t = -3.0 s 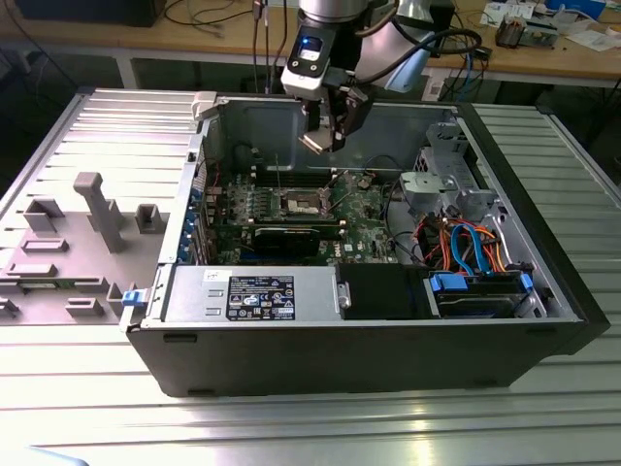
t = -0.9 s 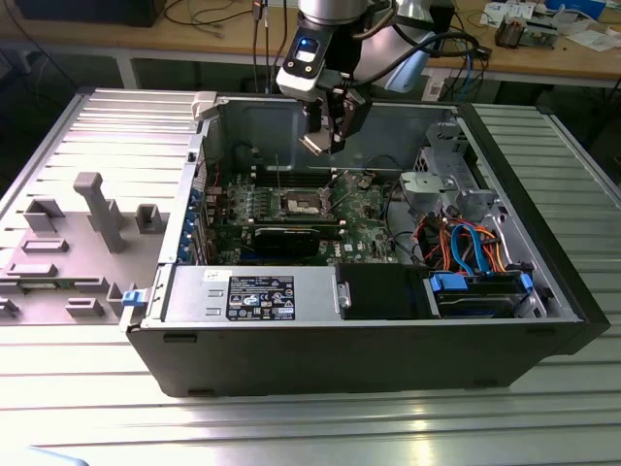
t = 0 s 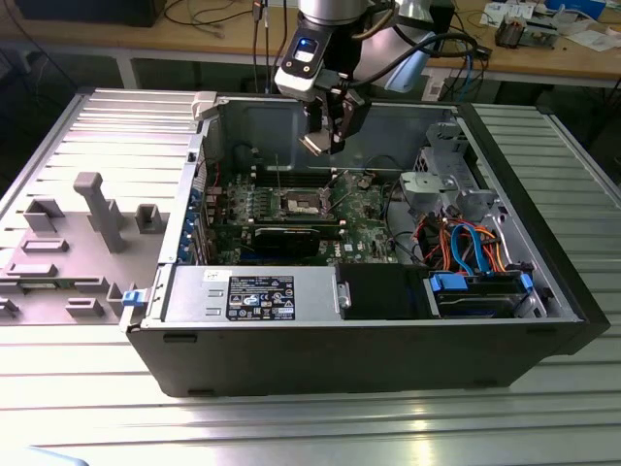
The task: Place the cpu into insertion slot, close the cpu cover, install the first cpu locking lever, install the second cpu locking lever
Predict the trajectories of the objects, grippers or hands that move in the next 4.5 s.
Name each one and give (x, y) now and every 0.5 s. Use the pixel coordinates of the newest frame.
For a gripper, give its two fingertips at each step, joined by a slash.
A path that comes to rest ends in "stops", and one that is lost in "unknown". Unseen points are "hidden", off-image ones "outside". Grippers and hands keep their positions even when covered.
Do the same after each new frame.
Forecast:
silver square CPU chip: (319, 141) (319, 141) (319, 142) (319, 144) (318, 148) (315, 151) stops
gripper: (333, 157)/(314, 140) (333, 157)/(314, 140) (332, 158)/(314, 140) (332, 160)/(315, 142) (331, 164)/(314, 146) (330, 169)/(315, 150) (324, 170)/(310, 151) stops

